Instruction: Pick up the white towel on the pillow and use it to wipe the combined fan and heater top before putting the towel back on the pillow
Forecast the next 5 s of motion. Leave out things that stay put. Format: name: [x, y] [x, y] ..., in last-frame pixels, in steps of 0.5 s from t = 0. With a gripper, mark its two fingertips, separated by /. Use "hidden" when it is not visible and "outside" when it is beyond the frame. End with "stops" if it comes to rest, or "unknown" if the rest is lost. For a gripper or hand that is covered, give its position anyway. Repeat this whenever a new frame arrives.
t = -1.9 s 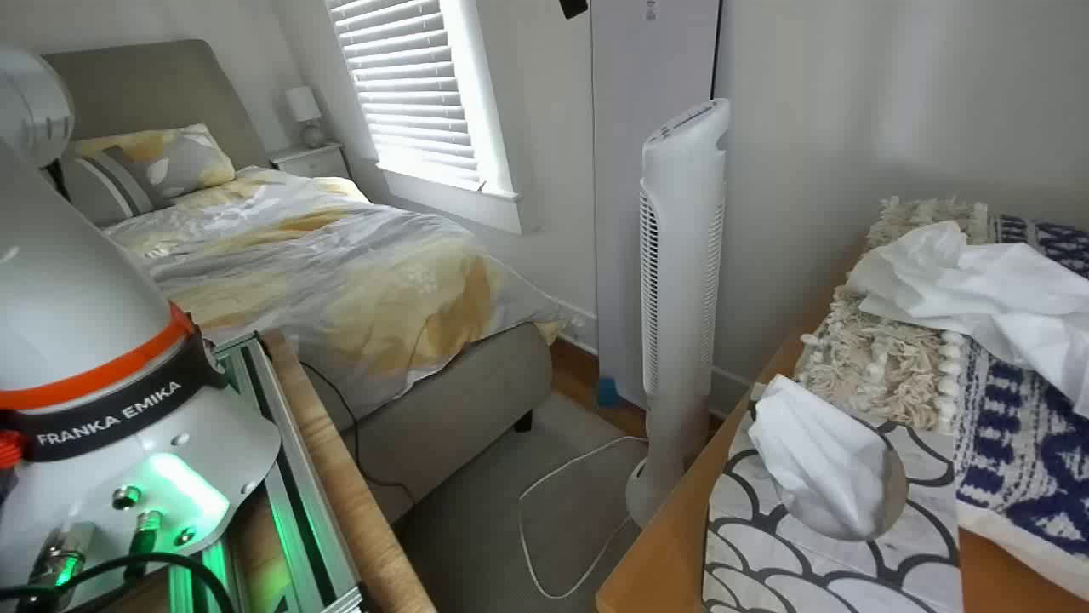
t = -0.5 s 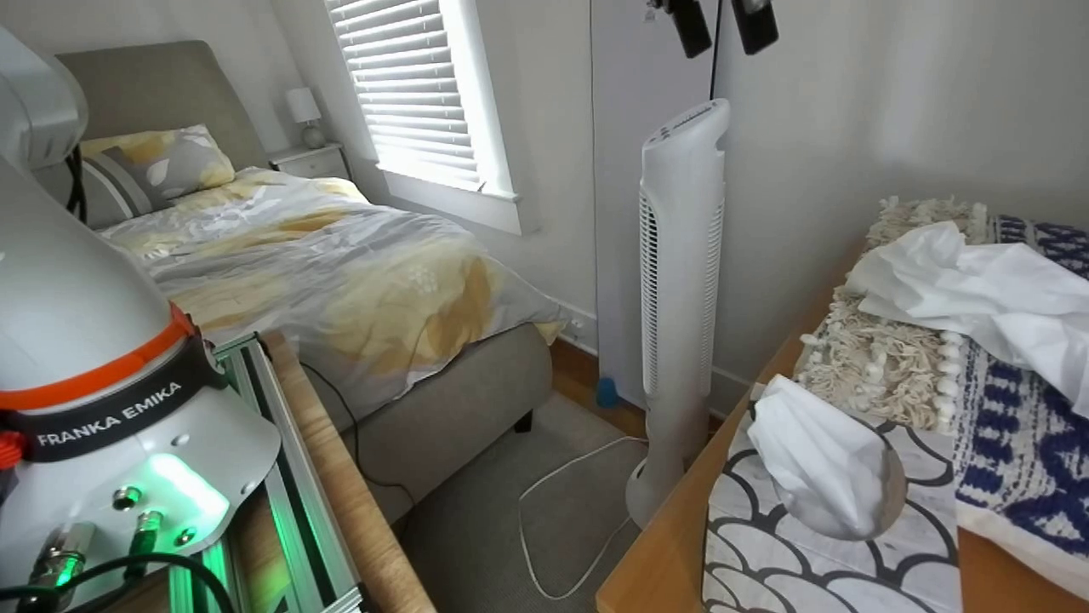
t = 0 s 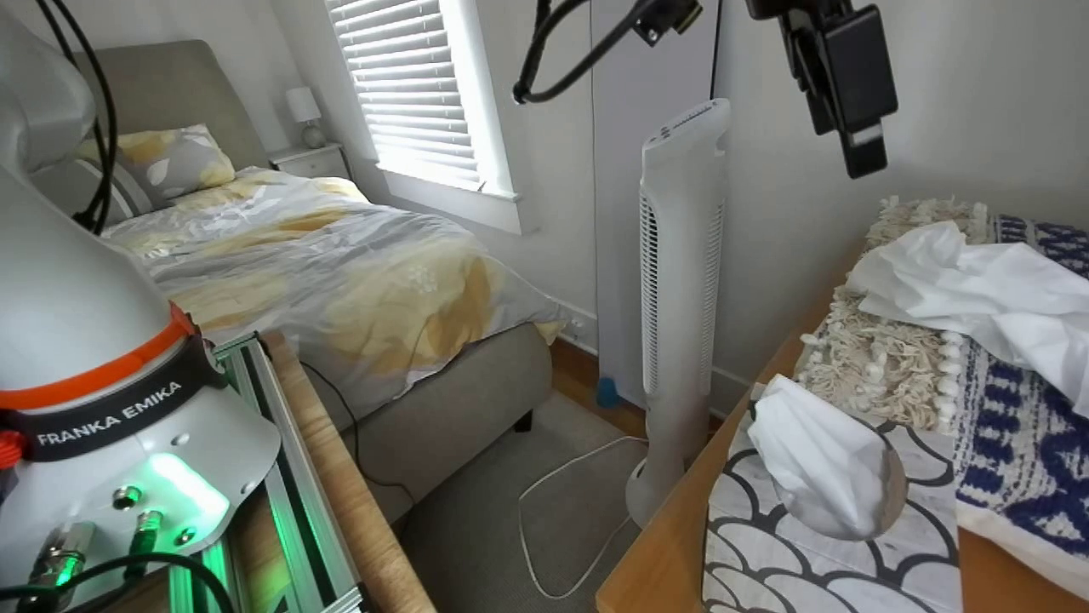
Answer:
crumpled white towel: [997, 303] [997, 303] [1002, 307] [1006, 304] [1011, 269] [1017, 221] [1059, 201] [993, 163] [886, 125] [764, 93] [659, 69]
gripper: [868, 170]/[831, 132] [930, 250]/[934, 188] [948, 318]/[975, 271] [950, 309]/[955, 302] [954, 280]/[956, 278] [929, 193]/[930, 192] [1037, 215]/[1040, 213] [1002, 163]/[1004, 161] [765, 116]/[765, 115] [639, 80]/[639, 79] [637, 73]/[636, 73]

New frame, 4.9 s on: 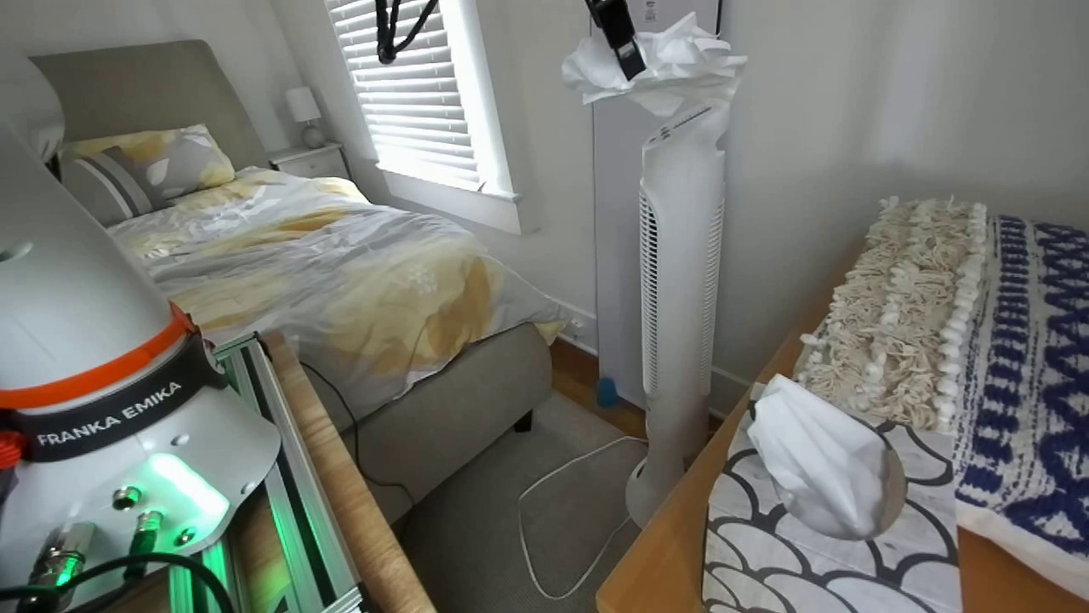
crumpled white towel: [659, 66] [664, 86] [667, 109] [665, 115] [689, 111] [694, 107] [695, 102] [698, 100] stops
gripper: [637, 75]/[636, 75] [635, 92]/[634, 91] [657, 119]/[656, 118] [657, 129]/[656, 128] [684, 126]/[683, 125] [676, 118]/[675, 117] [679, 113]/[677, 112] [691, 118]/[690, 117] [688, 126]/[687, 125] [694, 118]/[693, 117] [695, 108]/[694, 107]

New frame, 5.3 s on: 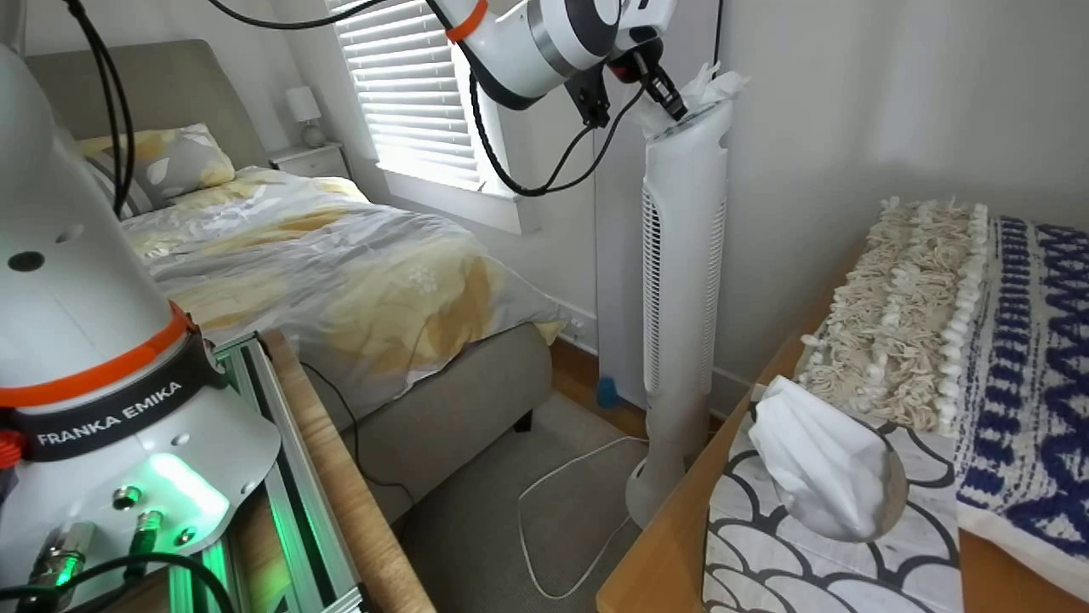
crumpled white towel: [691, 99] [721, 100] [735, 107] [737, 105] [750, 95] [736, 79] [711, 89] [706, 100] [713, 101] [716, 94] [713, 83]
white tower fan heater: [682, 310] [700, 313] [707, 317] [703, 316] [696, 313] [683, 310] stops
gripper: [679, 115]/[678, 114] [709, 118]/[709, 117] [721, 126]/[721, 126] [718, 127]/[718, 127] [729, 119]/[729, 118] [718, 101]/[718, 100] [695, 107]/[695, 106] [694, 118]/[694, 117] [703, 123]/[703, 122] [705, 107]/[704, 106] [693, 111]/[692, 110]

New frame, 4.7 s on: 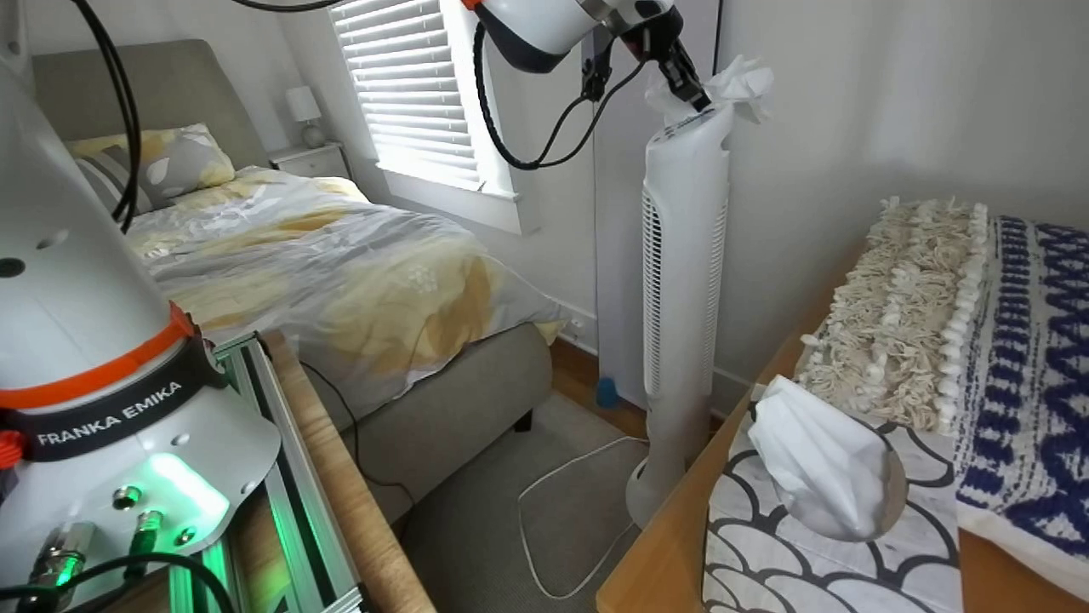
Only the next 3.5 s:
crumpled white towel: [715, 92] [712, 78] [709, 65] [793, 12] [932, 47] [1039, 155] [1023, 223] [1018, 230]
gripper: [703, 106]/[703, 104] [689, 115]/[688, 114] [687, 99]/[687, 98] [768, 12]/[768, 10] [881, 46]/[883, 44] [984, 159]/[987, 156] [976, 150]/[1004, 113] [834, 97]/[846, 51]

